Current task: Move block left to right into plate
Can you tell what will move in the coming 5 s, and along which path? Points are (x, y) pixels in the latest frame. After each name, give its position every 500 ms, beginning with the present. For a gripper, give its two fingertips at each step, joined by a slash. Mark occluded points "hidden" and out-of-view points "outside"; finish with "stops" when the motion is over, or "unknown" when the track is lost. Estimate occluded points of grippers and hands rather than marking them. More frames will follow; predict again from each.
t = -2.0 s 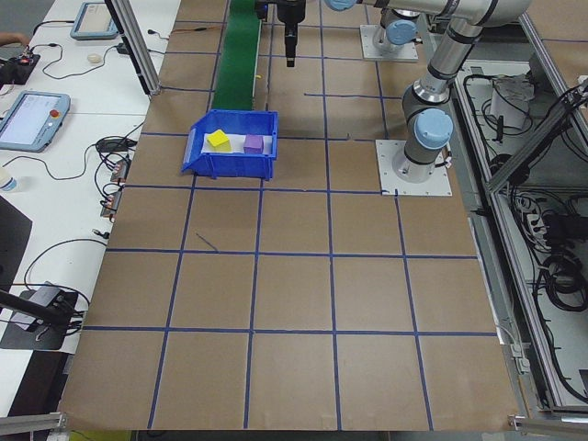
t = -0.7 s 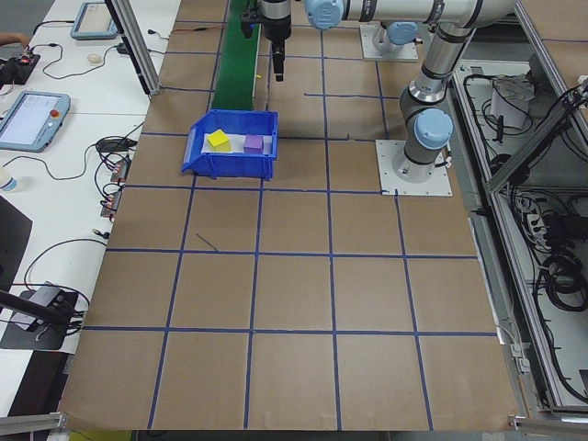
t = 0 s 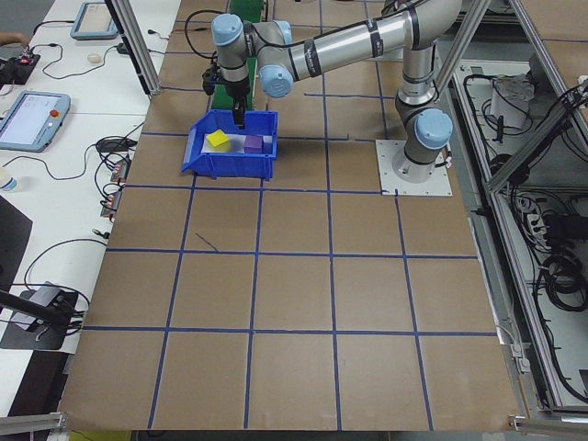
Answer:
purple block: (254, 144) (254, 144) (250, 136) (243, 122) (236, 107) (233, 99) (233, 94) (233, 91) (234, 87) (234, 83) (234, 79)
robot's left gripper: (242, 126)/(245, 107) (248, 143)/(250, 124) (253, 151)/(254, 139) (250, 149)/(251, 141) (237, 120)/(238, 113) (233, 91)/(234, 84) (232, 94)/(234, 80) (233, 97)/(235, 80) (223, 92)/(227, 75) (213, 118)/(221, 101) (210, 135)/(225, 119)
robot's right gripper: (297, 1)/outside (298, 2)/outside (298, 1)/outside (299, 1)/outside (299, 1)/outside (299, 1)/outside (299, 1)/outside (295, 1)/outside (277, 11)/(278, 0) (251, 21)/(254, 13) (238, 31)/(243, 25)

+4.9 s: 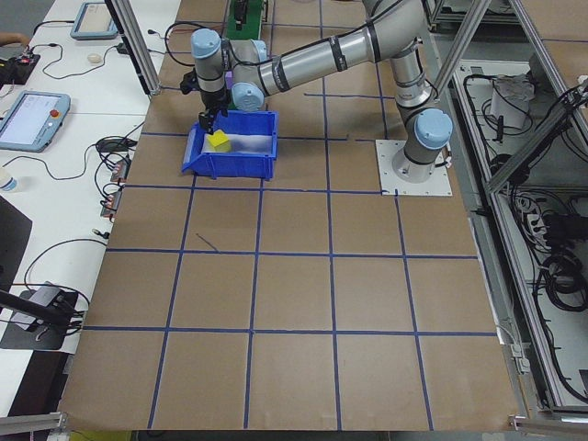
purple block: (234, 79) hidden (236, 65) (237, 62) (238, 58) hidden hidden hidden hidden hidden hidden
yellow block: (219, 141) (219, 141) (218, 143) (223, 131) (229, 113) (234, 101) (238, 88) (235, 91) (232, 96) (230, 96) (231, 91)
robot's left gripper: (211, 132)/(224, 115) (210, 143)/(227, 129) (210, 149)/(222, 141) (211, 141)/(219, 134) (227, 115)/(232, 106) (244, 87)/(246, 79) (239, 90)/(240, 81) (229, 96)/(230, 87) (227, 104)/(230, 88) (228, 101)/(231, 84) (238, 79)/(240, 61)
robot's right gripper: (239, 29)/(243, 23) (236, 34)/(241, 29) (235, 34)/(240, 29) (235, 36)/(240, 31) (235, 38)/(241, 33) (235, 39)/(241, 35) (235, 44)/(241, 39) (236, 49)/(238, 47) (237, 31)/(236, 28) outside outside

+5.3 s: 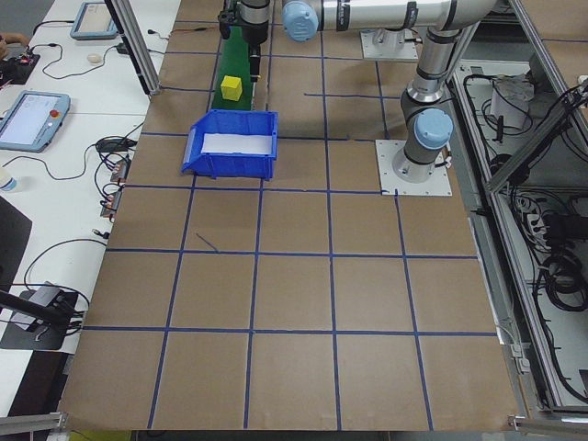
yellow block: (231, 88) (232, 83) (233, 77) (234, 71) (235, 66) (236, 61) (236, 55) (237, 51) (238, 46) (238, 41) (239, 36)
robot's left gripper: (254, 80)/(254, 61) (283, 71)/(282, 52) (286, 69)/(288, 50) (284, 68)/(286, 50) stops
robot's right gripper: outside outside outside outside (256, 3)/outside (243, 22)/(248, 16) (236, 25)/(243, 21) (238, 26)/(244, 22) (239, 30)/(246, 26) (239, 32)/(245, 28) (238, 35)/(243, 31)

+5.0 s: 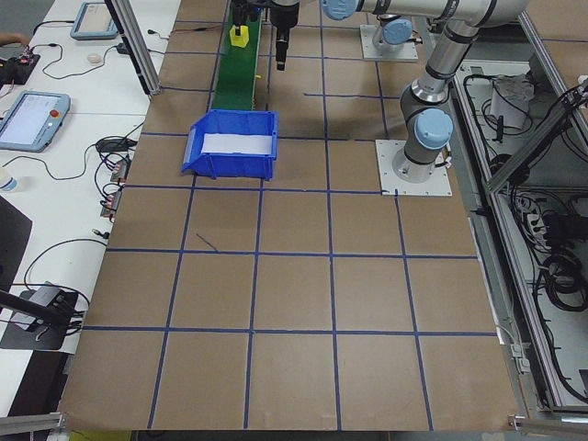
robot's right gripper: (238, 36)/(243, 31) (240, 35)/(240, 33) outside outside outside outside outside outside outside outside outside

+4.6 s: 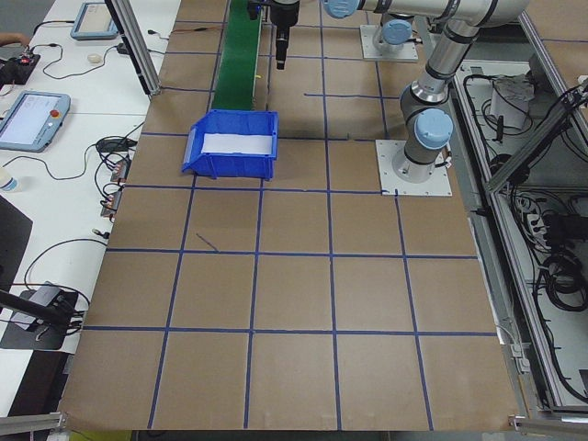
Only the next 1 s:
robot's right gripper: outside outside (287, 1)/outside

